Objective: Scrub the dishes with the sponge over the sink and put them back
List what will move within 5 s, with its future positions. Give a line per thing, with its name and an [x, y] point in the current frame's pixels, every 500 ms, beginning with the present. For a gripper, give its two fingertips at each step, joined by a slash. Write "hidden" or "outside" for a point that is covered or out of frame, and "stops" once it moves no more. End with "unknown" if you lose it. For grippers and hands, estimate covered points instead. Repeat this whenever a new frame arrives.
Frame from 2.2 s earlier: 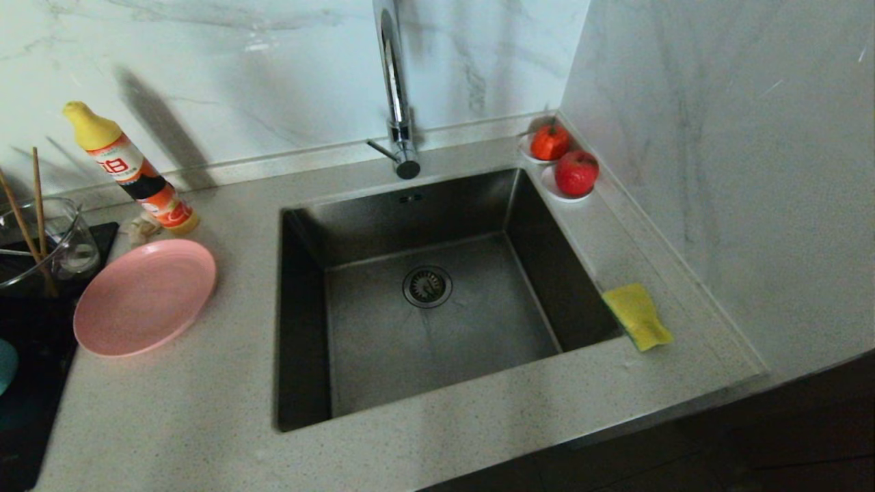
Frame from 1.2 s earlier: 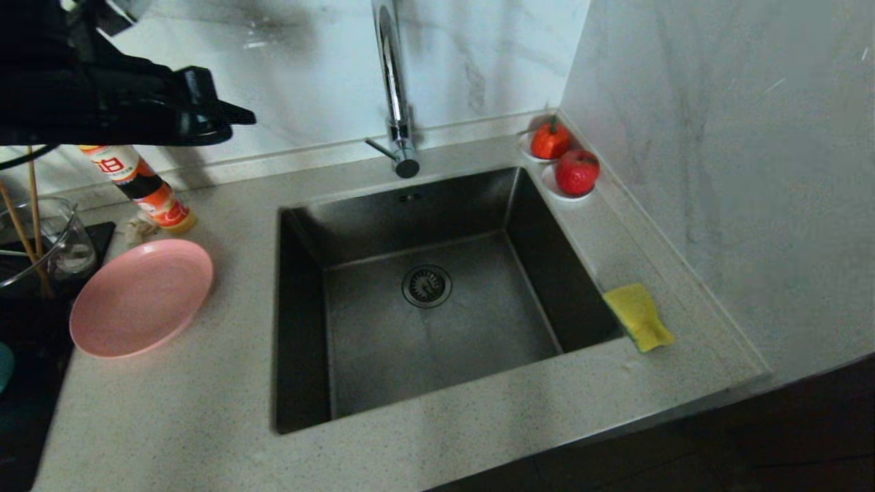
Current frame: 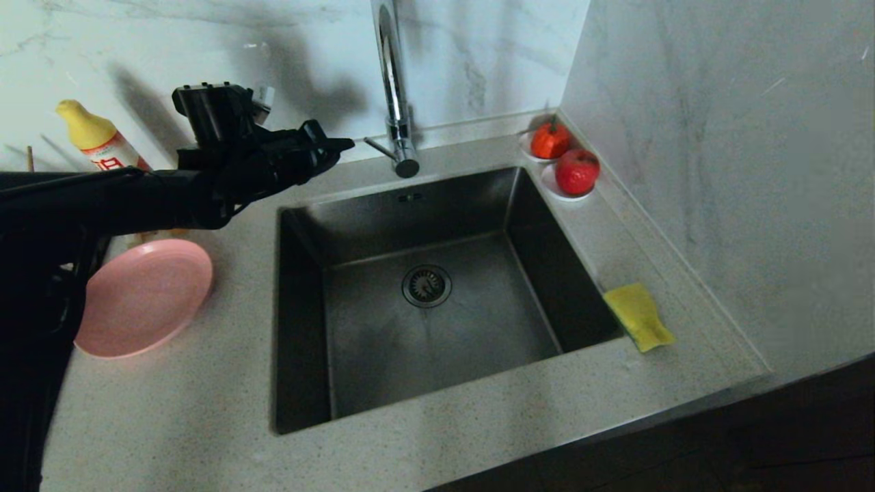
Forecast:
robot's left gripper: [351, 142]/[351, 141] [357, 142]/[357, 141] [367, 142]/[367, 142] [370, 148]/[370, 148] [367, 141]/[367, 141] [363, 132]/[363, 132] [366, 140]/[366, 140] [368, 147]/[368, 147] [370, 149]/[370, 148] [362, 137]/[362, 137] [360, 130]/[361, 130]

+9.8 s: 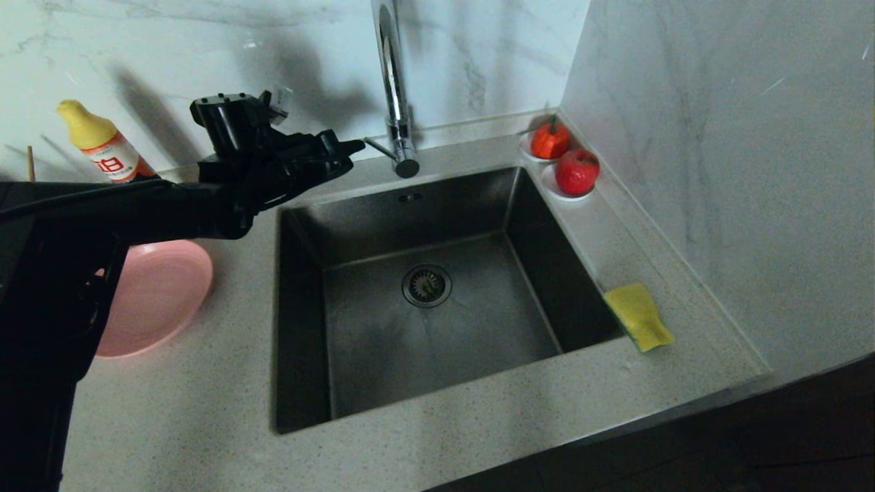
robot's left gripper: [362, 143]/[363, 143] [361, 138]/[362, 138] [363, 134]/[363, 133] [370, 136]/[371, 136] [373, 142]/[373, 142] [379, 147]/[379, 147] [385, 154]/[386, 154] [373, 138]/[374, 137] [330, 82]/[331, 81] outside outside

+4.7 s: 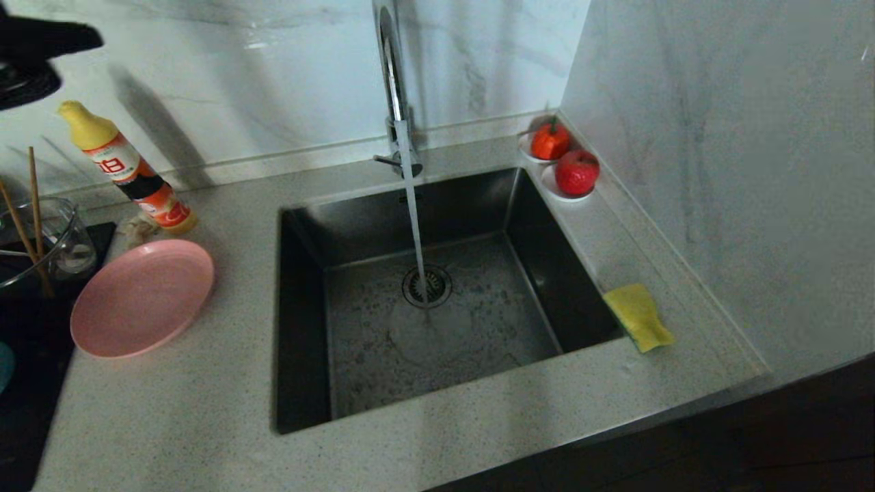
robot's left gripper: [97, 39]/[98, 38] outside outside outside stops
robot's right gripper: outside outside outside outside outside outside outside outside [826, 307]/[827, 306] [737, 316]/[738, 315] [685, 335]/[719, 328]

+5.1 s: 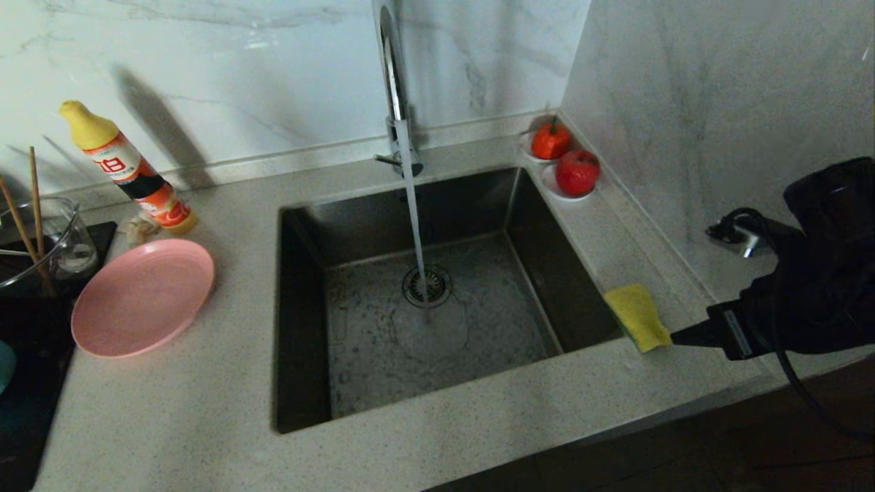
yellow and green sponge: [637, 317] [637, 317] [637, 317] [637, 317] [637, 317] [637, 317] [637, 317] [636, 316] [638, 311] [653, 280] [676, 266]
robot's right gripper: [680, 337]/[718, 330] [652, 354]/[706, 342] [637, 358]/[696, 343] [631, 353]/[690, 335] [629, 351]/[688, 332] [624, 345]/[682, 326] [621, 342]/[678, 320] [634, 339]/[665, 327] [650, 332]/[652, 331] [656, 299]/[658, 298] [683, 276]/[684, 275]

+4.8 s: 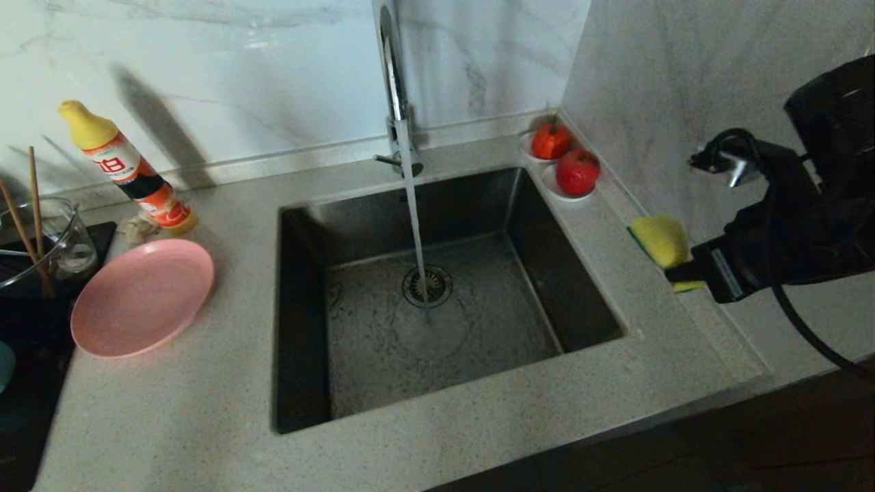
yellow and green sponge: [667, 253] [690, 285] [713, 316] [733, 345] [716, 339] [699, 333] [674, 328] [643, 332] [632, 335] [626, 329] [621, 325]
robot's right gripper: [677, 276]/[678, 275] [695, 317]/[697, 315] [724, 351]/[726, 349] [742, 382]/[743, 381] [742, 388]/[744, 387] [723, 369]/[724, 368] [677, 356]/[679, 355] [651, 363]/[653, 362] [643, 365]/[645, 364] [639, 361]/[640, 360] [630, 354]/[632, 353]

